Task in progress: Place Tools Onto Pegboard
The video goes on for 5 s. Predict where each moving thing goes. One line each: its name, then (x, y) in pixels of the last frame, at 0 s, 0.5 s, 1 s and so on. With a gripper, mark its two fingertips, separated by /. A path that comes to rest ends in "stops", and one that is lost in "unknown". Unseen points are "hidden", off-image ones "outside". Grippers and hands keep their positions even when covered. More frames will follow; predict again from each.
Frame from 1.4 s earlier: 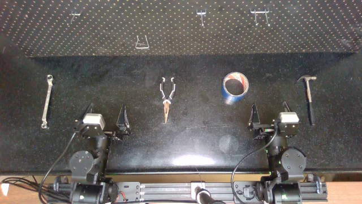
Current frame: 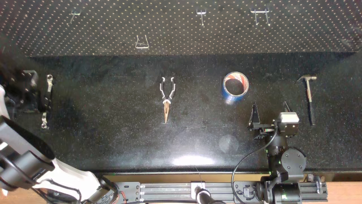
silver ring wrench: (48, 101) (48, 101) (48, 101) (48, 101) (49, 102) (57, 97) (68, 75) (78, 62) (76, 51) (80, 50) (87, 53)
robot's left gripper: (22, 108)/(50, 107) (32, 111)/(57, 109) (34, 107)/(60, 106) (44, 108)/(54, 107) (48, 107)/(49, 107) (66, 106)/(66, 106) (73, 75)/(74, 74) (86, 65)/(87, 65) (80, 60)/(80, 60) (82, 55)/(83, 55) (88, 61)/(89, 61)

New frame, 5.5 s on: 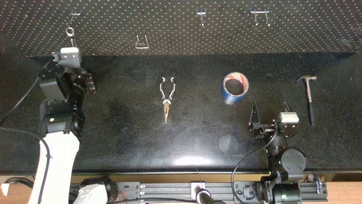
silver ring wrench: (76, 55) (73, 53) (76, 47) (87, 36) stops
needle-nose pliers: (167, 97) (167, 97) (167, 97) (167, 97) (167, 97) (167, 97) (167, 97) (166, 97) (160, 91) (142, 73) (124, 54)
robot's left gripper: (79, 63)/(79, 63) (76, 61)/(76, 61) (76, 55)/(76, 55) (62, 52)/(92, 49) (129, 95)/(157, 91) (149, 100)/(175, 97) (153, 89)/(179, 89) (153, 87)/(178, 88) (159, 87)/(173, 87) (159, 87)/(173, 87) (125, 55)/(144, 49)

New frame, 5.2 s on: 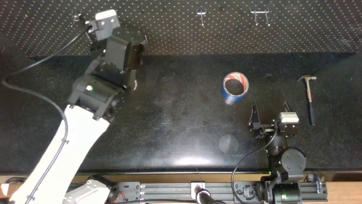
needle-nose pliers: (117, 47) (128, 34) (133, 34) (137, 39) stops
robot's left gripper: (105, 38)/(124, 32) (117, 16)/(136, 13) (123, 25)/(140, 21) (126, 30)/(142, 26) (126, 32)/(149, 27) (102, 55)/(136, 51) (91, 105)/(118, 102) stops
robot's right gripper: (253, 103)/(281, 102) (253, 103)/(281, 102) (253, 103)/(281, 102) (253, 103)/(281, 102) (253, 103)/(281, 102) (253, 103)/(281, 102) (253, 103)/(281, 102) (253, 103)/(281, 102) (255, 96)/(285, 95) (205, 92)/(229, 91) (209, 83)/(228, 86)

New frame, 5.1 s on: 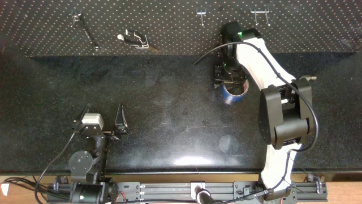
blue tape roll: (235, 87) (237, 72) (228, 54) (202, 33) (194, 21) (196, 17) (198, 21) (200, 24) stops
robot's right gripper: (213, 84)/(224, 86) (217, 76)/(218, 76) (205, 48)/(206, 48) (185, 30)/(186, 30) (184, 12)/(185, 13) (179, 9)/(180, 9) (173, 10)/(182, 14) (180, 24)/(187, 27) (247, 83)/(271, 92) (288, 110)/(313, 109) (300, 115)/(329, 112)

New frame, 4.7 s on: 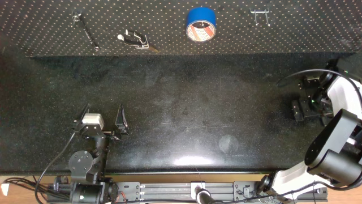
claw hammer: (309, 98) (317, 100) (317, 100) (312, 94) (306, 87) (298, 77) (278, 53) (264, 34) (260, 28) stops
robot's right gripper: (296, 114)/(322, 111) (307, 118)/(334, 115) (309, 117)/(333, 113) (311, 111)/(332, 105) (316, 107)/(317, 107) (298, 80)/(299, 80) (262, 58)/(263, 57) (258, 49)/(259, 49) (255, 36)/(256, 36) (254, 51)/(279, 48) (245, 120)/(268, 120)

